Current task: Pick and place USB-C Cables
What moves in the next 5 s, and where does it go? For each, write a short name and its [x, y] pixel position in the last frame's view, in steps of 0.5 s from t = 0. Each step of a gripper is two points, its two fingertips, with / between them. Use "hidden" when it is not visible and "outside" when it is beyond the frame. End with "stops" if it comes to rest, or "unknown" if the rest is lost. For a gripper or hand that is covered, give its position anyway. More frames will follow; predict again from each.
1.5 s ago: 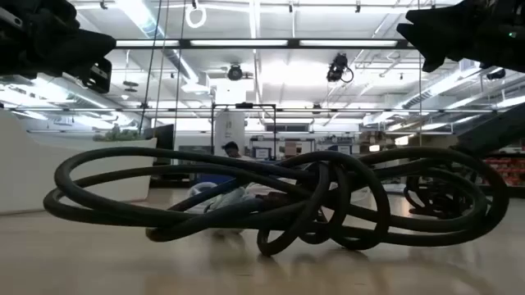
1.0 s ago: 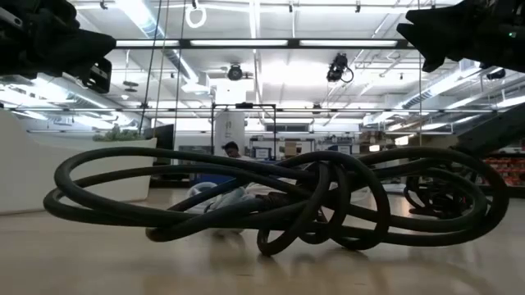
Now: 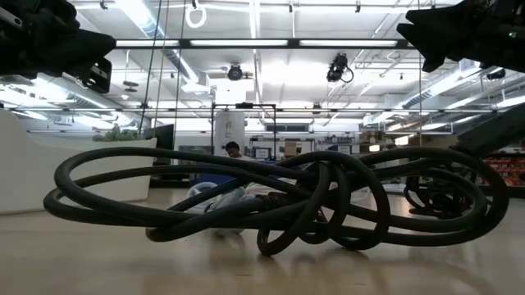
robot's left gripper: [115, 43]/[112, 40] [115, 43]/[112, 40] [115, 43]/[112, 40] [115, 43]/[112, 40] [114, 34]/[112, 31] [130, 3]/outside [151, 47]/[150, 44] [211, 14]/[210, 11] [272, 99]/[272, 94] [310, 139]/[316, 133] [312, 174]/[319, 174]

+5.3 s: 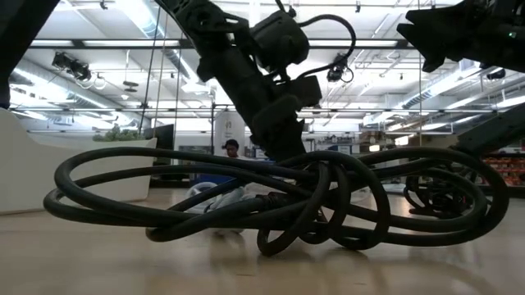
white coiled cable: [302, 192] [299, 175] [297, 159] [220, 103] [117, 88] [80, 104] [62, 130] hidden hidden hidden hidden
robot's left gripper: [311, 182]/[315, 181] [309, 189]/[312, 189] [305, 153]/[307, 153] [237, 94]/[240, 93] [139, 92]/[141, 93] [102, 92]/[106, 94] [65, 129]/[68, 132] [42, 143]/[49, 152] [41, 141]/[51, 155] [32, 146]/[42, 159] [79, 118]/[88, 123]

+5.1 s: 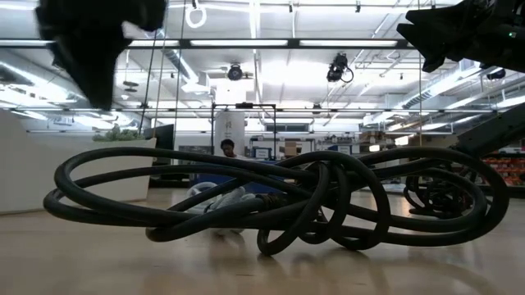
white cable with black tie: [221, 206] [221, 206] [221, 206] [221, 206] [221, 206] [221, 206] [219, 206] [216, 205] [213, 204] [208, 201] [216, 176]
thick black knotted cable: [283, 195] [283, 195] [283, 195] [283, 195] [283, 195] [283, 195] [270, 194] [257, 194] [252, 194] [256, 195] [256, 195]
robot's left gripper: [98, 109]/[108, 111] [206, 79]/[213, 65] [280, 14]/outside [304, 38]/outside [206, 134]/[197, 121] [221, 158]/[188, 165] [238, 191]/[194, 210] [228, 201]/[204, 208] [214, 206]/[191, 213] [202, 208]/[197, 209] [216, 179]/[216, 179]

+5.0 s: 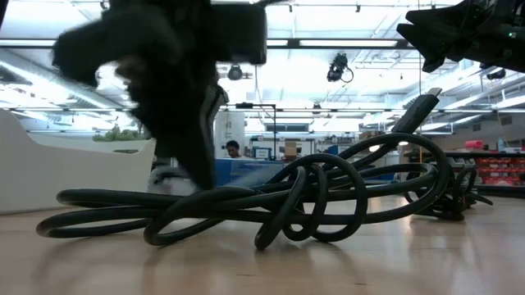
white cable with black tie: [215, 180] [217, 120] [154, 100] [98, 92] [82, 148] hidden hidden hidden hidden hidden hidden
robot's left gripper: [213, 186]/[212, 186] [209, 115]/[209, 115] [141, 66]/[141, 66] [87, 92]/[87, 92] [67, 157]/[67, 157] [80, 164]/[84, 164] [98, 143]/[104, 143] [153, 120]/[159, 117] [225, 122]/[231, 115] [319, 106]/[326, 101] [397, 99]/[415, 87]

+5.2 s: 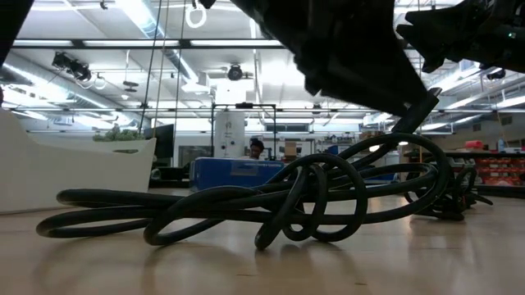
black cable with red strap: [446, 192] [446, 192] [423, 177] [385, 152] [346, 127] [281, 105] [199, 84] [159, 53] [103, 54] [68, 79] [56, 92]
thick black knotted cable: [256, 195] [256, 195] [260, 195] [266, 194] [272, 193] stops
robot's left gripper: [407, 109]/[430, 97] [438, 146]/[468, 143] [426, 177]/[444, 182] [425, 167]/[427, 167] [348, 91]/[349, 92] [261, 72]/[262, 73] [181, 47]/[182, 47] outside outside [58, 32]/[57, 31] [48, 33]/[46, 31]

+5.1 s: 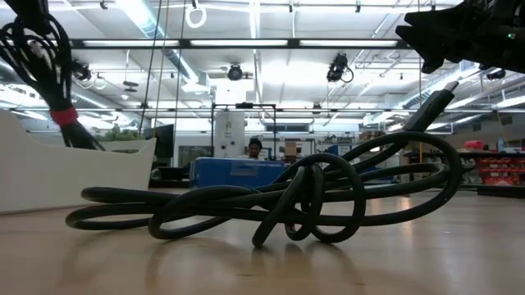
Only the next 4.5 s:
black cable with red strap: [53, 95] [35, 130] [36, 136] hidden hidden hidden hidden hidden hidden hidden
thick black knotted cable: [274, 193] [274, 193] [274, 193] [274, 193] [274, 193] [274, 193] [274, 193] [261, 162] [197, 104] [121, 102]
robot's left gripper: [44, 32]/[40, 29] [15, 30]/outside outside outside [118, 78]/[104, 64] [234, 150]/[231, 122] [237, 210]/[226, 219] [225, 208]/[222, 209] [175, 98]/[175, 98] [102, 95]/[102, 96]

